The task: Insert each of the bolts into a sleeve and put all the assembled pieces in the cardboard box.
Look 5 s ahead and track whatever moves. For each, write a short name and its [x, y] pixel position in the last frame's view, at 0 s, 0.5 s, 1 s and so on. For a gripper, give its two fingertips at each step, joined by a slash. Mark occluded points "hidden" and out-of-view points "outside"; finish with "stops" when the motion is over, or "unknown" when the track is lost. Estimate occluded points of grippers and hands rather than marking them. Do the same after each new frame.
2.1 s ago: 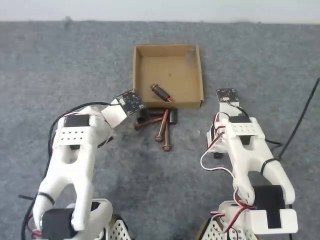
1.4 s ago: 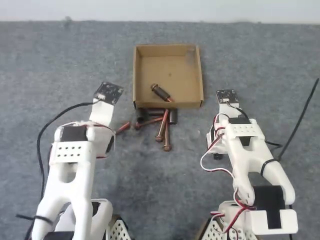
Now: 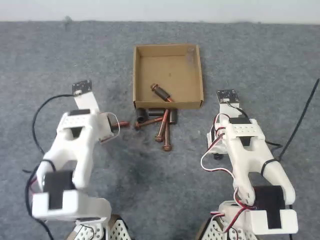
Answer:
copper bolt: [114, 125] [110, 114] [111, 114] [111, 114] [111, 114] [110, 114] [110, 114] [110, 114] [110, 118] [112, 121] [113, 121]
black sleeve: [218, 153] [218, 153] [218, 153] [218, 153] [218, 153] [218, 153] [218, 153] [218, 153] [219, 150] hidden [187, 71]
left gripper: [94, 130]/[106, 127] [95, 112]/[107, 108] [97, 112]/[109, 106] [99, 111]/[110, 104] [100, 111]/[111, 104] [101, 110]/[111, 104] [103, 109]/[111, 105] [105, 108]/[111, 105] [105, 112]/[111, 109] [107, 113]/[114, 112] [109, 113]/[115, 112]
right gripper: [214, 151]/[223, 151] [214, 151]/[223, 151] [214, 151]/[223, 151] [214, 151]/[223, 151] [214, 151]/[223, 151] [214, 151]/[223, 151] [214, 151]/[223, 151] [214, 151]/[223, 151] [214, 148]/[224, 148] [213, 123]/[223, 123] [193, 85]/[204, 82]

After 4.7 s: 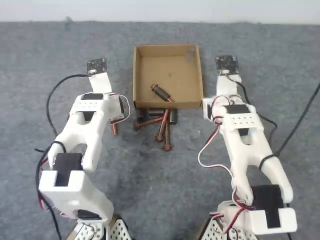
copper bolt: [113, 121] [113, 121] [113, 121] [113, 121] [113, 121] [115, 117] [124, 99] [133, 82] [152, 91] [161, 103] [162, 109]
black sleeve: hidden [187, 71] [186, 76] [186, 96] [184, 109] [178, 113] [177, 120] [177, 127] [177, 127] [173, 130] [169, 133]
left gripper: [109, 113]/[115, 112] [109, 113]/[115, 112] [109, 113]/[115, 112] [109, 113]/[115, 112] [109, 113]/[115, 112] [110, 110]/[117, 108] [119, 93]/[126, 93] [129, 76]/[135, 77] [148, 85]/[155, 87] [157, 97]/[164, 99] [158, 103]/[165, 104]
right gripper: [211, 108]/[222, 107] [182, 70]/[193, 66] [181, 74]/[191, 71] [181, 94]/[192, 92] [179, 108]/[189, 105] [173, 112]/[183, 108] [172, 120]/[182, 115] [171, 127]/[181, 121] [171, 127]/[181, 121] [168, 130]/[178, 124] [163, 133]/[174, 127]

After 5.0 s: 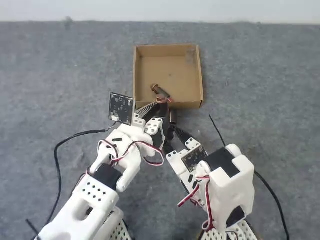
copper bolt: [162, 109] [162, 109] [162, 108] [162, 108] [158, 103] [158, 106] [161, 108] [165, 112] [170, 122] [174, 123] [175, 123]
black sleeve: [169, 133] [169, 133] [169, 133] [169, 133] [168, 133] [168, 133] [170, 132] [172, 130] [175, 128] stops
left gripper: [158, 103]/[165, 104] [157, 101]/[164, 103] [156, 101]/[163, 103] [156, 101]/[163, 103] [152, 97]/[159, 97] [151, 99]/[159, 99] [156, 102]/[164, 103] [161, 107]/[169, 108] [166, 117]/[173, 120] [169, 119]/[177, 122] [168, 115]/[179, 119]
right gripper: [163, 133]/[174, 127] [163, 133]/[173, 126] [163, 133]/[173, 126] [163, 133]/[173, 126] [163, 133]/[173, 126] [163, 133]/[173, 126] [165, 131]/[175, 125] [167, 129]/[177, 124] [170, 127]/[180, 122] [172, 126]/[182, 120] [172, 125]/[182, 120]

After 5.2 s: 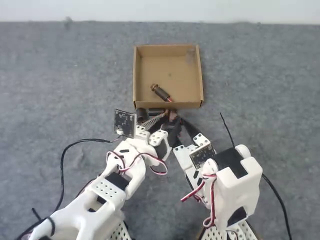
copper bolt: [175, 123] [177, 124] [179, 125] [179, 116] [178, 94] [176, 76] [172, 72] [174, 71] hidden hidden hidden
black sleeve: [177, 126] [178, 126] [179, 126] [179, 117] [178, 95] [176, 77] [173, 73] [174, 71] hidden hidden hidden
left gripper: [166, 113]/[179, 118] [150, 110]/[163, 113] [133, 108]/[146, 108] [115, 111]/[128, 110] [94, 124]/[107, 121] [78, 134]/[90, 130] stops
right gripper: [172, 125]/[182, 120] [173, 125]/[183, 119] [174, 124]/[184, 118] [173, 115]/[185, 109] [171, 92]/[183, 88] [169, 74]/[181, 70] [167, 73]/[178, 68] [170, 74]/[178, 67] [168, 84]/[176, 77] [165, 93]/[173, 86] [164, 91]/[174, 84]

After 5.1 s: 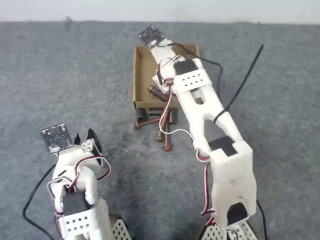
black sleeve: [174, 116] [174, 116] [174, 116] hidden hidden hidden hidden [184, 131] [211, 146] [225, 154] [229, 157]
left gripper: [78, 133]/[90, 129] [78, 133]/[90, 129] [78, 133]/[90, 129] [78, 133]/[90, 129] [78, 133]/[90, 129] [78, 133]/[90, 129] [78, 133]/[90, 129] [78, 133]/[90, 129] [78, 133]/[90, 129] [88, 131]/[100, 128] [106, 128]/[118, 127]
right gripper: [163, 91]/[174, 83] [169, 101]/[182, 96] [171, 119]/[184, 116] [168, 120]/[181, 117] [167, 119]/[180, 115] [167, 119]/[179, 116] [168, 122]/[179, 119] [180, 132]/[189, 129] [207, 145]/[216, 144] [221, 152]/[230, 152] [225, 155]/[234, 156]

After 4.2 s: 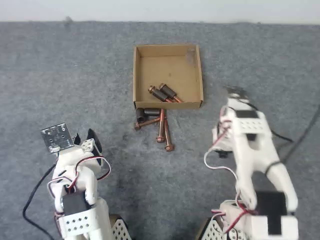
black sleeve: [223, 151] [227, 155] [231, 159] [235, 163] stops
copper bolt: [162, 126] [162, 126] [162, 126] [162, 126] [161, 126] [159, 127] [155, 130] hidden [86, 131] stops
copper bolt: [167, 136] [167, 136] [167, 136] [167, 136] [167, 136] [167, 136] [164, 139] [160, 141] stops
left gripper: [78, 133]/[90, 129] [95, 130]/[107, 128] [113, 127]/[125, 126] [130, 124]/[142, 125] [143, 126]/[155, 127] [152, 128]/[163, 129] [145, 128]/[152, 128] [109, 126]/[115, 123] [86, 131]/[93, 127] [55, 128]/[66, 124] [57, 131]/[68, 132]
right gripper: [218, 150]/[228, 150] [222, 153]/[232, 154] [226, 157]/[236, 158] [230, 160]/[240, 161] stops

